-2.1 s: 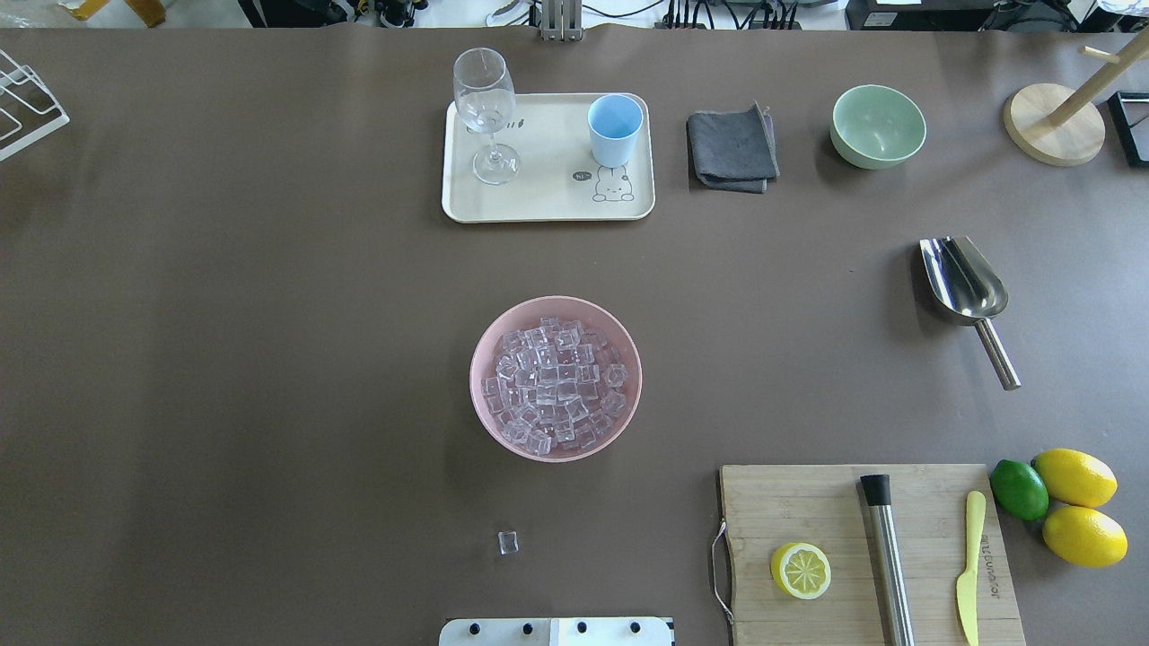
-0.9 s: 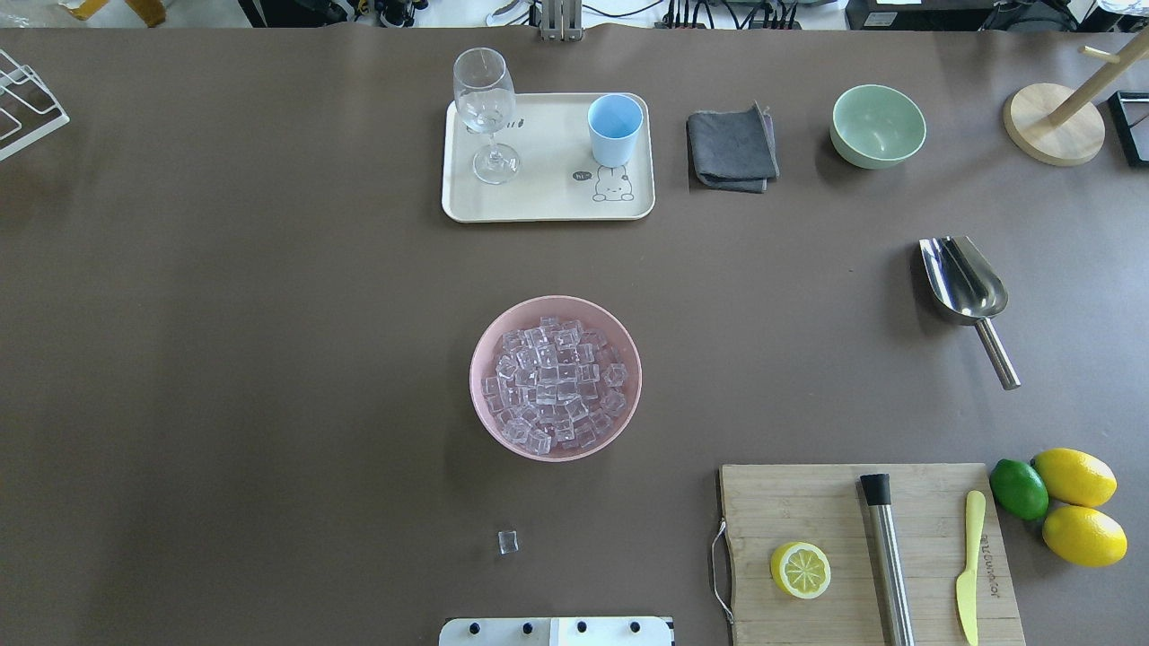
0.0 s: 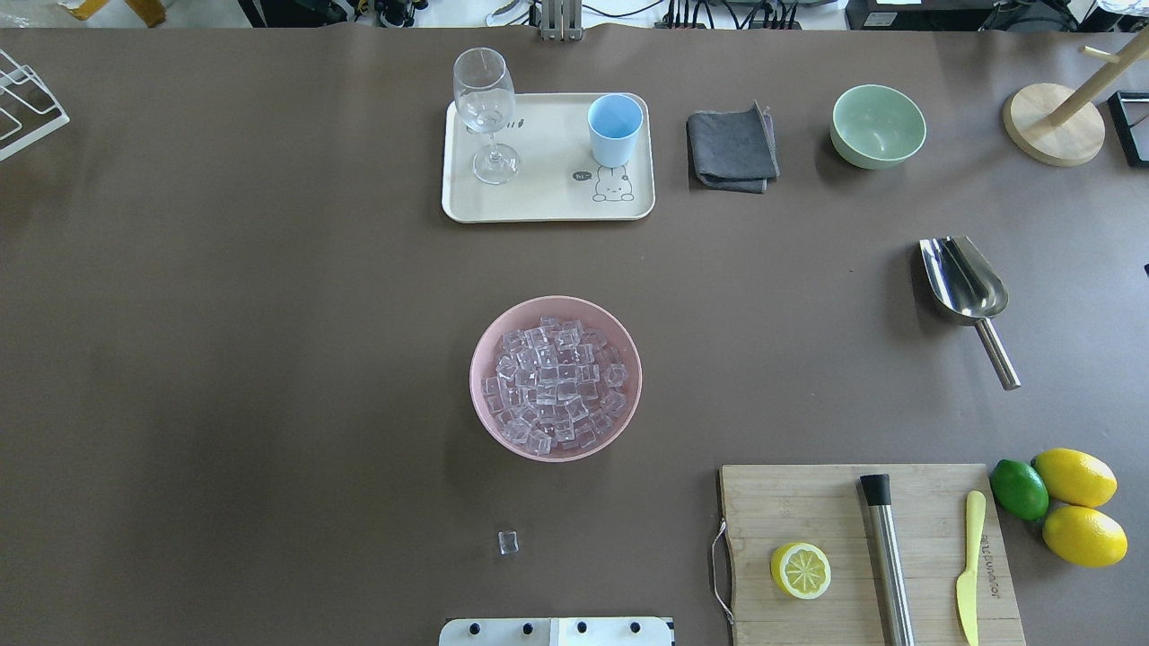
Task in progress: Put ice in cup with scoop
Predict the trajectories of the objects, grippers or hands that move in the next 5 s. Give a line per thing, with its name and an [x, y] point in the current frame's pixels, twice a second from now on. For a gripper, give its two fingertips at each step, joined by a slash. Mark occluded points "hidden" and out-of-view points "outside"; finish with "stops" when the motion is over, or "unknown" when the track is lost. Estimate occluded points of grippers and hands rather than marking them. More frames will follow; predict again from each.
metal ice scoop: [968, 298] [968, 298] [968, 298] [968, 298] [968, 297] [958, 270] [949, 243] [918, 215] [868, 228] [833, 265] [791, 296]
robot's left gripper: outside [62, 261]/[96, 294] [198, 281]/[216, 325] [319, 330]/[321, 386] [379, 312]/[376, 373] [428, 334]/[419, 399] [447, 336]/[439, 398] [471, 342]/[465, 404] [478, 352]/[471, 414] [483, 349]/[477, 411] [485, 342]/[481, 404]
robot's right gripper: [1143, 279]/outside [1049, 305]/[1112, 296] [992, 348]/[1055, 335] [973, 374]/[1035, 360] [973, 373]/[1018, 364] [981, 370]/[995, 368] [985, 338]/[1001, 335] [952, 294]/[965, 286] [946, 290]/[954, 274] [953, 296]/[953, 277] [900, 299]/[897, 280]

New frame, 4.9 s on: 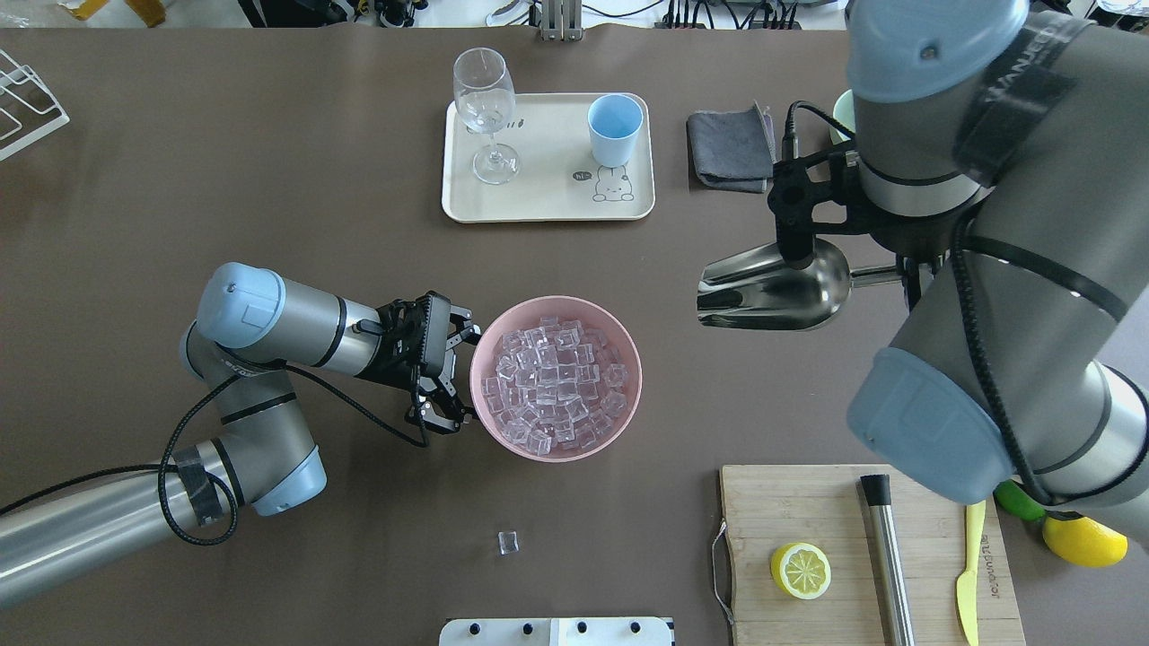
metal ice scoop: [804, 287] [732, 336] [705, 344] hidden hidden hidden [685, 339] [668, 345] [654, 354] [637, 356] [621, 359]
robot's right gripper: [915, 295]/[911, 276] [836, 321]/[831, 302] [794, 325]/[790, 307] [768, 320]/[764, 302] [763, 331]/[759, 313] [769, 336]/[765, 318] [767, 336]/[763, 318] [752, 343]/[749, 325] [742, 351]/[738, 334] [720, 348]/[717, 331] [703, 349]/[700, 333]

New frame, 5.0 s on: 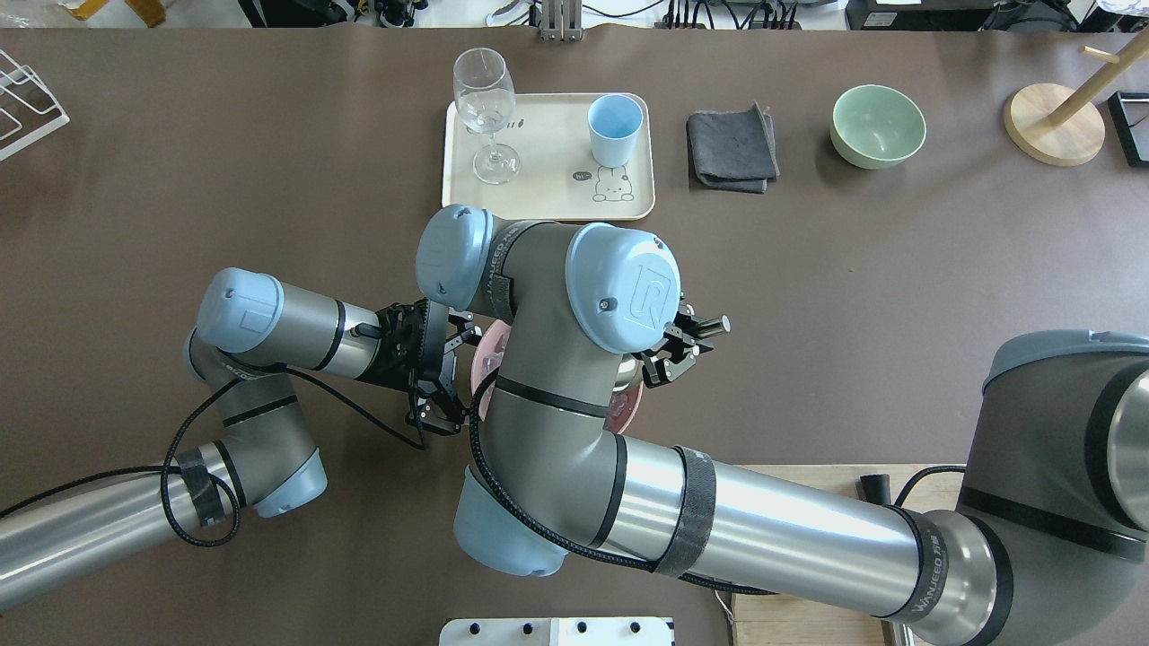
metal ice scoop: [619, 359] [609, 361] [600, 363] [592, 366] [590, 369] [586, 367] [583, 366] [583, 363] [582, 357] [596, 344] [606, 319]
small batch of clear ice cubes: hidden hidden hidden [528, 364] [529, 361] [531, 356] [530, 351] [533, 347] [537, 341] [569, 337] [597, 323]
robot's left gripper: [487, 344]/[482, 406] [487, 344]/[482, 406] [487, 344]/[482, 406] [486, 345]/[481, 407] [486, 346]/[481, 407] [486, 346]/[481, 407] [486, 346]/[481, 408] [485, 347]/[481, 408] [485, 347]/[480, 409] [484, 347]/[479, 409] [468, 328]/[464, 389]
robot's right gripper: [702, 350]/[699, 333] [684, 353]/[682, 336] [673, 360]/[671, 344] [678, 366]/[677, 349] [690, 374]/[689, 358] [689, 376]/[689, 360] [672, 382]/[674, 366] [675, 388]/[678, 372] [673, 389]/[676, 372] [695, 394]/[699, 376] [674, 377]/[681, 360]

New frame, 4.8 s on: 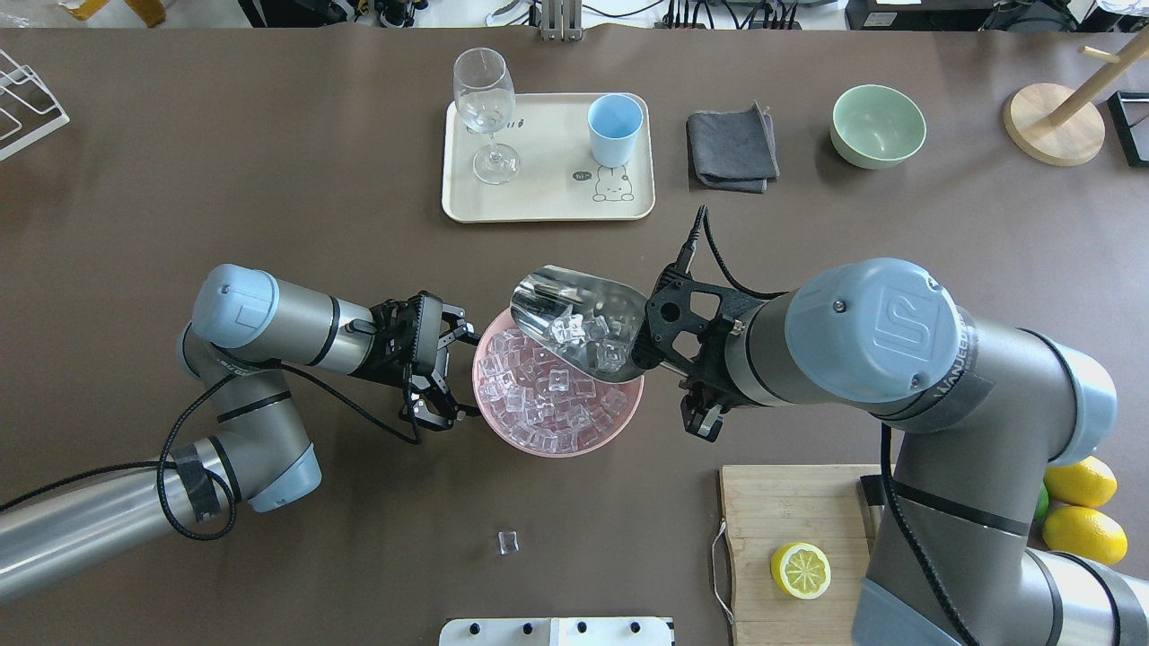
metal ice scoop: [601, 332] [612, 302] [649, 257] [693, 215] [704, 182] [690, 149] [686, 128] hidden hidden hidden [667, 110]
small batch of clear ice cubes: [591, 334] [606, 309] [641, 267] [684, 223] [693, 186] [672, 149] hidden hidden hidden hidden hidden
robot's left gripper: [479, 342]/[475, 403] [444, 306]/[440, 366] [373, 267]/[375, 325] [314, 236]/[324, 291] [267, 226]/[287, 275] [186, 207]/[221, 254] [135, 195]/[177, 242] [120, 192]/[164, 240] [116, 196]/[160, 244] [105, 202]/[150, 251] [104, 203]/[148, 252]
robot's right gripper: [685, 387]/[692, 369] [678, 370]/[686, 353] [712, 340]/[722, 326] [752, 291]/[764, 281] [759, 268]/[773, 258] [737, 222]/[750, 212] [723, 199]/[736, 192] [720, 204]/[735, 197] [723, 205]/[738, 197] [713, 194]/[728, 186] [712, 190]/[726, 182]

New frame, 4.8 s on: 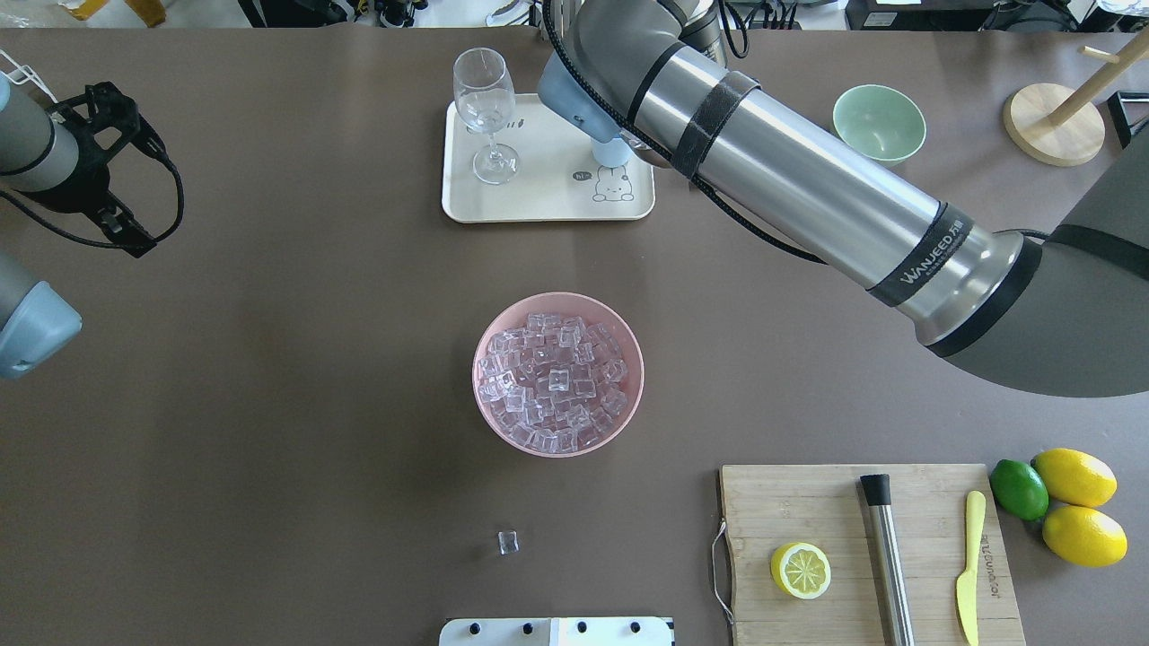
metal ice scoop: [668, 111] [666, 108] [665, 105] [719, 123] [809, 155] [891, 185] [926, 219] [937, 258] [934, 286] [930, 307] [925, 328]
robot's left gripper: [104, 203]/[149, 251] [104, 204]/[149, 252] [104, 204]/[149, 252] [88, 206]/[134, 254] outside outside outside outside outside outside outside
robot's right gripper: [711, 192]/[725, 184] [711, 186]/[725, 177] [712, 185]/[726, 176] [750, 167]/[764, 157] [848, 201]/[864, 193] [937, 269]/[955, 263] [938, 299]/[956, 298] [938, 339]/[956, 341] [938, 366]/[955, 366] [931, 394]/[948, 393] [926, 402]/[954, 400]

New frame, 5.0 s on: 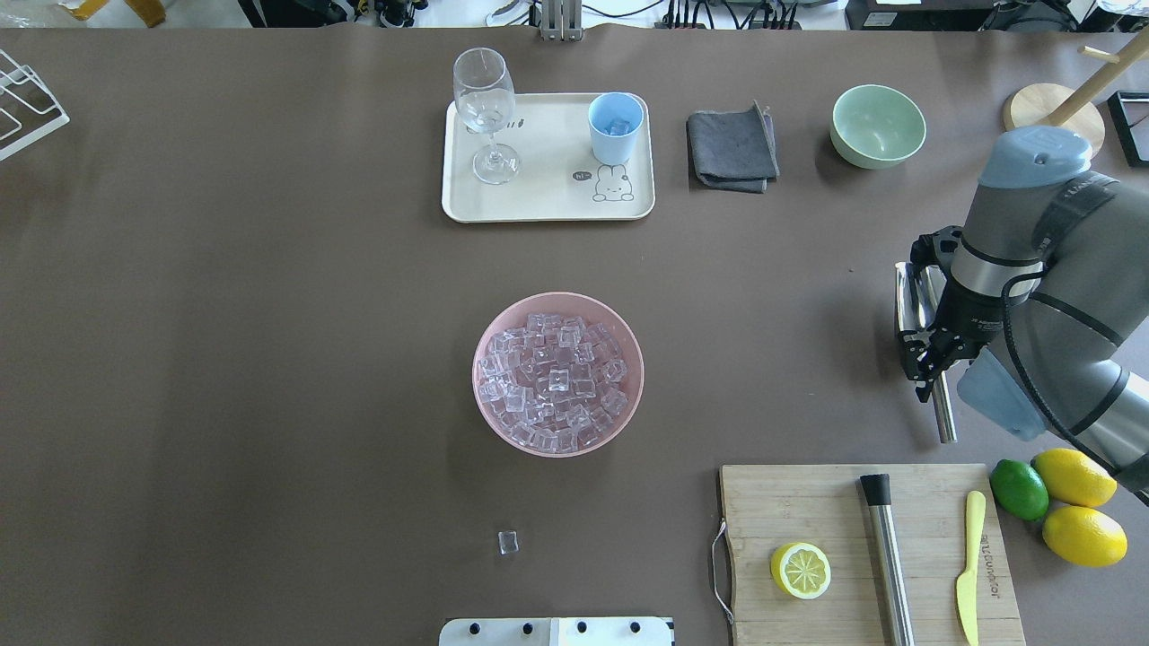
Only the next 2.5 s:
robot's right gripper: [923, 401]/[956, 400] [908, 375]/[975, 372] [1019, 265]/[1094, 257] outside outside outside

